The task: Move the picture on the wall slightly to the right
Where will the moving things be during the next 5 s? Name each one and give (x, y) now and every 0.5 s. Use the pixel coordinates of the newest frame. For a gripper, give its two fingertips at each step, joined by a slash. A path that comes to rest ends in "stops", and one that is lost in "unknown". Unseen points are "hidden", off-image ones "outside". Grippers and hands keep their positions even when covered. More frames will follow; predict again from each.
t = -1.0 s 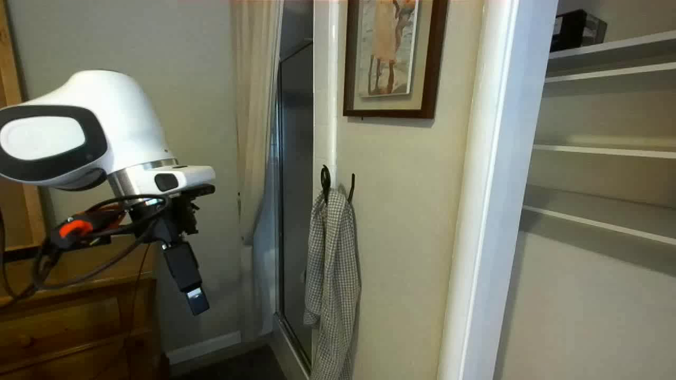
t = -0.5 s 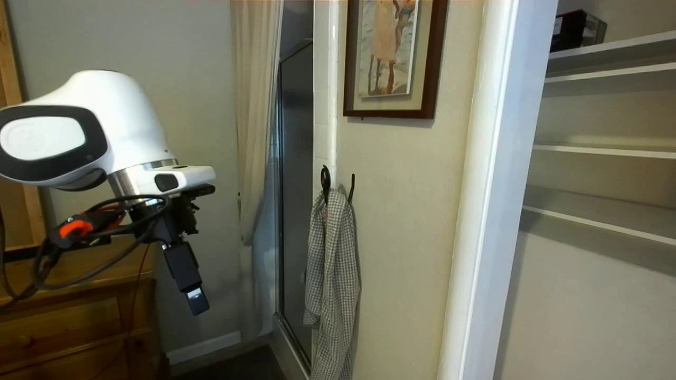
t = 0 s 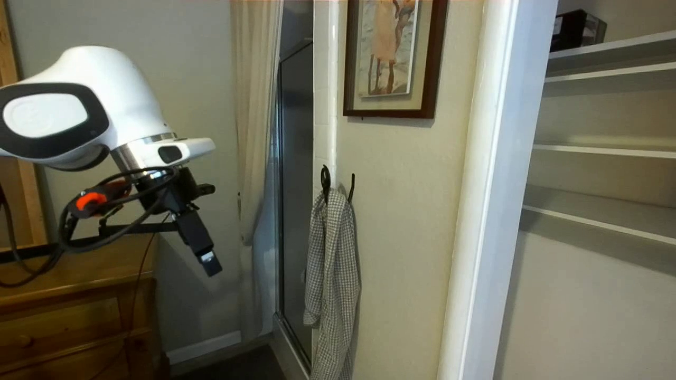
gripper: (214, 274)/(206, 263) (235, 187)/(226, 179) (254, 144)/(251, 133) (293, 123)/(294, 110) (311, 121)/(312, 108) (310, 120)/(311, 107) (310, 122)/(311, 109) (314, 124)/(314, 112) (325, 120)/(324, 109) (336, 119)/(336, 107) (342, 121)/(343, 108)

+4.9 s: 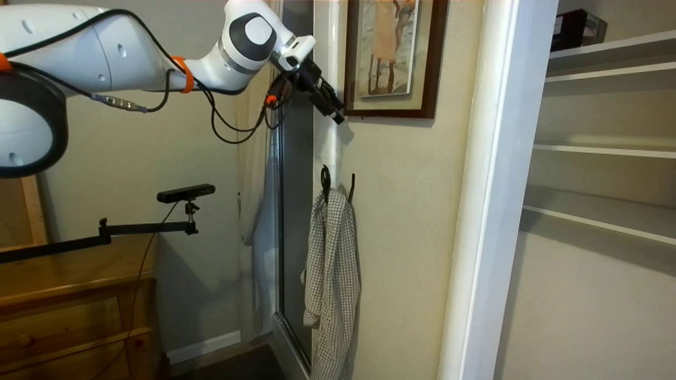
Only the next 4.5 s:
gripper: (341, 121)/(341, 108) (346, 122)/(346, 108) (346, 122)/(347, 109) (347, 121)/(350, 106) (349, 119)/(352, 104) (349, 119)/(352, 105) (342, 120)/(342, 107) (318, 133)/(322, 125) (280, 100)/(282, 103) (249, 47)/(239, 60)

